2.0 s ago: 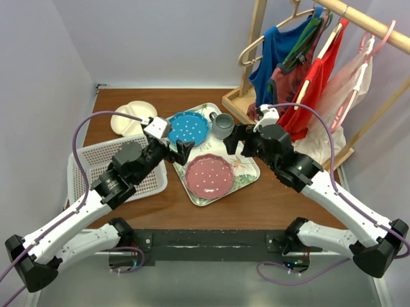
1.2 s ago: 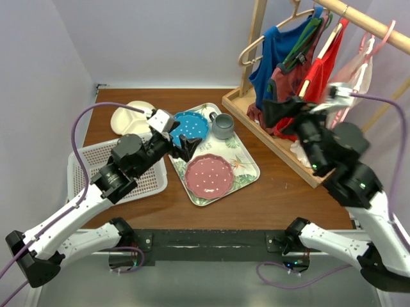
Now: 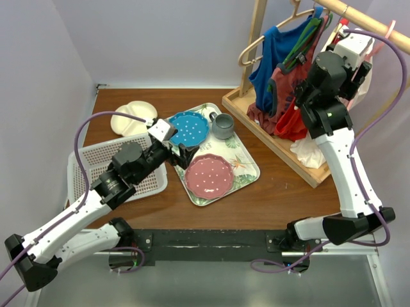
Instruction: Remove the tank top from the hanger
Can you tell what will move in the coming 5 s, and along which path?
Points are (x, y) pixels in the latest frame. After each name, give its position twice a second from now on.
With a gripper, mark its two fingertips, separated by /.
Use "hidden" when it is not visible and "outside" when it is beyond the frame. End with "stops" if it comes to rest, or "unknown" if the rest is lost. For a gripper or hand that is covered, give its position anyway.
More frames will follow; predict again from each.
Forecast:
white tank top: (331, 110) (331, 110) (333, 109) (334, 107) (334, 107) (333, 111) (332, 117) (327, 125) (319, 131) (315, 134) (312, 137)
pink plastic hanger: (359, 75) (360, 75) (364, 70) (365, 66) (363, 66) (359, 70) (356, 83) (349, 101) (330, 117) (325, 122) (317, 128)
robot's left gripper: (178, 131)/(198, 146) (179, 131)/(199, 146) (180, 132)/(200, 147) (180, 131)/(200, 147) (178, 131)/(198, 146) (178, 131)/(199, 147) (186, 121)/(205, 136) (237, 128)/(253, 149) (275, 144)/(289, 168) (290, 148)/(301, 165) (283, 157)/(284, 158)
robot's right gripper: (346, 67)/(365, 77) (357, 66)/(373, 75) (359, 70)/(362, 71) (364, 65)/(365, 65) (361, 67)/(362, 67) (362, 64)/(362, 65) (356, 81)/(357, 81) (346, 98)/(346, 98) (326, 115)/(326, 115) (320, 120)/(320, 120) (302, 122)/(311, 126)

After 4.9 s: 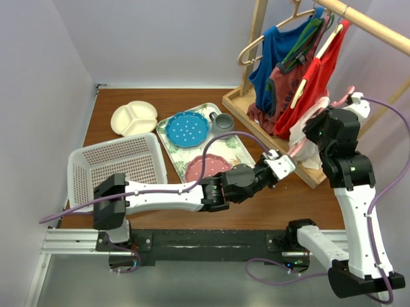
white tank top: (312, 136) (305, 144) (295, 149) (291, 151) (288, 151) (286, 150) (285, 146) (281, 146) (283, 144) (287, 144) (287, 144)
pink plastic hanger: (320, 127) (300, 132) (283, 133) (276, 138) (276, 137) (276, 136) (277, 129) (270, 132) (275, 128) (280, 126) (279, 125)
robot's left gripper: (289, 158)/(290, 159) (261, 161)/(261, 161) (241, 159)/(241, 160) (230, 166)/(231, 167) (231, 165)/(231, 166) (225, 161)/(230, 168) (204, 138)/(220, 153) (229, 142)/(246, 157) (236, 140)/(254, 152) (225, 139)/(242, 146) (214, 143)/(231, 147)
robot's right gripper: (309, 121)/(313, 124) (285, 130)/(303, 131) (282, 133)/(301, 130) (275, 120)/(290, 118) (275, 114)/(279, 113) (272, 115)/(275, 114) (270, 109)/(273, 109) (263, 111)/(266, 111) (270, 107)/(274, 108) (276, 104)/(279, 105) (277, 104)/(280, 105)

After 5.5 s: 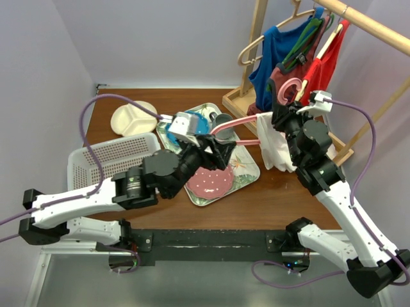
white tank top: (286, 143) (286, 144) (285, 145) (284, 145) (278, 145) (260, 143) (247, 151) (236, 150) (215, 143) (173, 148) (177, 165)
pink plastic hanger: (278, 125) (280, 127) (276, 129) (275, 131) (277, 131) (286, 131) (306, 133) (313, 136) (317, 138) (316, 138) (311, 136)
robot's left gripper: (216, 136)/(236, 142) (246, 136)/(266, 144) (249, 122)/(268, 129) (264, 128)/(264, 128) (250, 128)/(250, 128) (218, 122)/(218, 122) (205, 125)/(205, 125) (199, 117)/(199, 117) (160, 79)/(160, 79) (79, 63)/(79, 63) (83, 99)/(83, 99)
robot's right gripper: (276, 104)/(279, 104) (275, 105)/(278, 106) (277, 109)/(280, 110) (274, 112)/(277, 112) (278, 112)/(281, 113) (290, 112)/(293, 113) (311, 111)/(315, 112) (329, 120)/(332, 121) (328, 120)/(332, 122) (327, 120)/(330, 121) (321, 119)/(325, 120)

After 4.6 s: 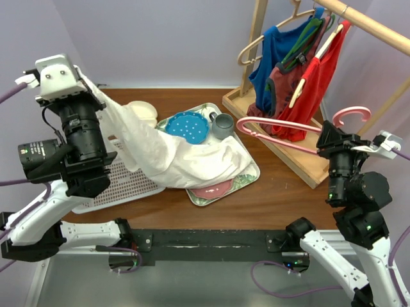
white tank top: (167, 148) (179, 167) (181, 168) (181, 168) (181, 168) (181, 167) (176, 163) (164, 161) (150, 164) (138, 167) (128, 169)
pink plastic hanger: (316, 138) (311, 136) (306, 137) (308, 139) (310, 140) (311, 141) (312, 141) (312, 141) (310, 141) stops
robot's left gripper: (75, 67)/(75, 67) (84, 109)/(84, 109) (99, 153)/(118, 145) (139, 133)/(160, 138) (188, 162)/(193, 182) (191, 171)/(192, 188) (183, 165)/(183, 165) (155, 139)/(155, 139) (94, 128)/(94, 128) (89, 142)/(89, 142) (100, 154)/(100, 154)
robot's right gripper: (326, 120)/(330, 121) (321, 119)/(324, 120) (315, 122)/(319, 123) (318, 123)/(322, 124) (320, 124)/(323, 125) (322, 124)/(325, 125) (323, 125)/(327, 126) (322, 124)/(326, 126) (321, 124)/(324, 125) (318, 124)/(322, 126) (316, 126)/(319, 127)

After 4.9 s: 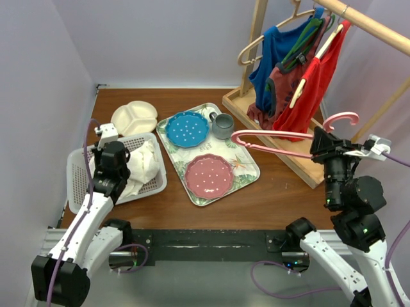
pink plastic hanger: (307, 142) (307, 142) (306, 143) (305, 143) (297, 142) (283, 144) (273, 145) (273, 143) (270, 139) (281, 122) (295, 118)
robot's left gripper: (96, 154)/(96, 154) (103, 163)/(117, 156) (112, 144)/(126, 135) (136, 167)/(147, 159) (125, 150)/(143, 139) (150, 124)/(168, 126) (199, 136)/(206, 151) (217, 154)/(217, 156) (220, 152)/(220, 153) (234, 140)/(234, 141) (250, 138)/(251, 139)
robot's right gripper: (317, 126)/(321, 127) (316, 126)/(319, 127) (316, 126)/(319, 127) (315, 126)/(319, 127) (302, 125)/(306, 125) (285, 125)/(289, 124) (271, 126)/(275, 125) (272, 124)/(276, 123) (275, 126)/(297, 123) (255, 161)/(266, 148) (250, 194)/(257, 180)

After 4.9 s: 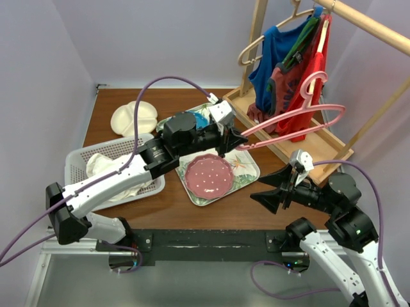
pink plastic hanger: (295, 118) (300, 114) (318, 96) (337, 78) (348, 71) stops
cream hanger with metal hook: (320, 51) (317, 48) (315, 48) (314, 48) (313, 47) (312, 46) (312, 47) (311, 47) (311, 47) (312, 46) (319, 49)
robot's left gripper: (247, 137)/(248, 138) (241, 144)/(242, 145) (253, 137)/(254, 138) (285, 114)/(285, 114) (305, 103)/(305, 103) (309, 103)/(310, 104) (285, 101)/(302, 119) (272, 73)/(291, 89) (279, 81)/(294, 92) (286, 77)/(294, 84) (293, 79)/(295, 81)
robot's right gripper: (250, 193)/(257, 178) (251, 197)/(257, 181) (248, 201)/(254, 185) (250, 207)/(255, 190) (252, 209)/(257, 191) (254, 210)/(259, 191) (255, 200)/(262, 184) (256, 196)/(263, 180) (257, 197)/(264, 181) (256, 195)/(264, 180) (258, 194)/(266, 178)

